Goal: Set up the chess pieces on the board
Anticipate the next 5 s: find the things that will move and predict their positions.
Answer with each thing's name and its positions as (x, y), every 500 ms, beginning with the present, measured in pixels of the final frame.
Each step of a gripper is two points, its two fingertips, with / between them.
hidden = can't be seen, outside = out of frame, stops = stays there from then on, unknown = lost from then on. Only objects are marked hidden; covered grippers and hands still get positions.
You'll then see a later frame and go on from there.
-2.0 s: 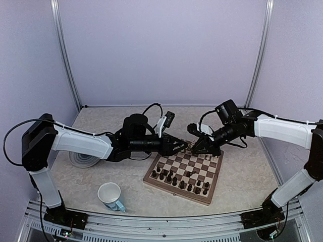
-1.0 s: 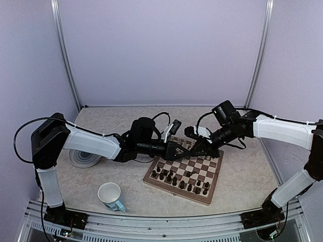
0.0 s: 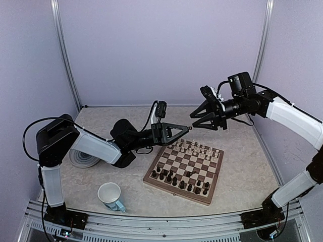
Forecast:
dark chess pawn: (189, 128) (188, 126) (188, 130) (189, 134) (190, 138) (185, 169) (191, 179) stops
robot's left gripper: (187, 130)/(187, 129) (187, 127)/(186, 126) (187, 127)/(186, 126) (186, 128)/(185, 125) (148, 92)/(156, 92) (122, 104)/(131, 104) (123, 105)/(132, 105) (123, 105)/(132, 105) (124, 106)/(133, 106) (125, 106)/(134, 107) (128, 107)/(136, 107)
robot's right gripper: (193, 125)/(191, 117) (188, 129)/(187, 125) (187, 128)/(186, 123) (188, 127)/(187, 125) (192, 138)/(192, 136) (188, 169)/(187, 168) (193, 179)/(193, 178) (194, 183)/(193, 182) (192, 182)/(192, 180) (193, 183)/(192, 179) (194, 176)/(192, 171)

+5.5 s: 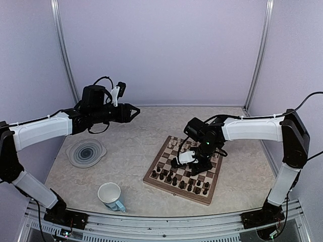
dark chess pawn: (189, 174) (187, 173) (186, 169) (185, 162) (185, 157) (184, 156) (184, 155) (183, 153) (164, 135) (155, 126) (153, 124)
robot's left gripper: (131, 110)/(139, 111) (133, 113)/(141, 114) (165, 133)/(172, 138) (169, 153)/(175, 157) (178, 153)/(183, 158) (180, 152)/(184, 156) (182, 152)/(185, 155) (182, 152)/(183, 154) (161, 135)/(163, 136) (152, 124)/(154, 125) (152, 124)/(153, 124)
robot's right gripper: (193, 175)/(191, 168) (194, 175)/(193, 173) (194, 168)/(193, 166) (192, 166)/(191, 164) (188, 159)/(188, 158) (187, 159)/(187, 158) (187, 157)/(186, 156) (188, 158)/(188, 157) (207, 149)/(207, 148) (220, 161)/(219, 159) (217, 166)/(216, 165)

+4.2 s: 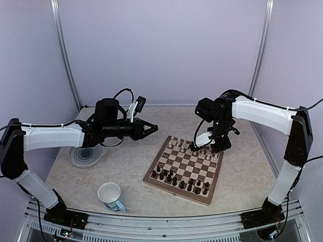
dark chess pawn: hidden hidden hidden hidden (210, 167) (210, 167) (211, 167) (211, 167) (211, 167) (211, 167) (198, 170)
robot's right gripper: (216, 152)/(216, 150) (218, 164)/(218, 163) (215, 166)/(214, 164) (214, 169)/(212, 165) (210, 167)/(207, 162) (209, 161)/(208, 156) (207, 167)/(206, 162) (210, 169)/(210, 165) (210, 167)/(210, 162) (212, 167)/(212, 166) (196, 168)/(196, 166)

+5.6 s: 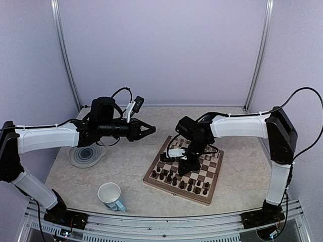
dark chess pawn: (154, 129) (154, 129) (154, 130) (160, 136) (171, 150) (174, 154) (173, 153) (171, 151) (170, 150) (175, 161) (181, 170)
robot's left gripper: (153, 129)/(154, 130) (153, 129)/(154, 130) (153, 129)/(154, 130) (156, 133)/(157, 134) (169, 149)/(170, 150) (174, 156)/(174, 157) (173, 154)/(172, 155) (171, 150)/(170, 150) (170, 150)/(169, 150) (158, 131)/(160, 132) (136, 109)/(141, 110)
robot's right gripper: (180, 175)/(180, 174) (178, 177)/(178, 176) (178, 178)/(177, 175) (181, 161)/(180, 156) (183, 146)/(181, 139) (176, 158)/(173, 150) (174, 156)/(172, 150) (172, 153)/(170, 147) (170, 151)/(169, 149) (177, 159)/(176, 157) (192, 173)/(191, 172)

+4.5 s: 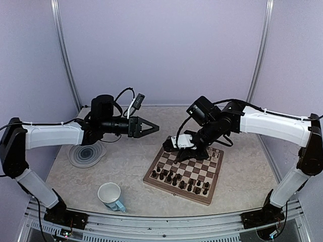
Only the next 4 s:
dark chess pawn: (176, 162) (181, 170) (187, 179) stops
robot's left gripper: (157, 128)/(159, 129) (136, 109)/(141, 110) (135, 107)/(139, 108) (135, 108)/(140, 109) (136, 109)/(140, 110) (137, 110)/(141, 111) (137, 111)/(141, 112) (126, 108)/(136, 110) (109, 96)/(127, 97)
robot's right gripper: (179, 160)/(178, 159) (192, 174)/(191, 173) (188, 178)/(188, 177) (188, 178)/(187, 177) (187, 179)/(185, 175) (187, 180)/(185, 176) (186, 179)/(184, 174) (208, 119)/(211, 105) (222, 115)/(237, 102)

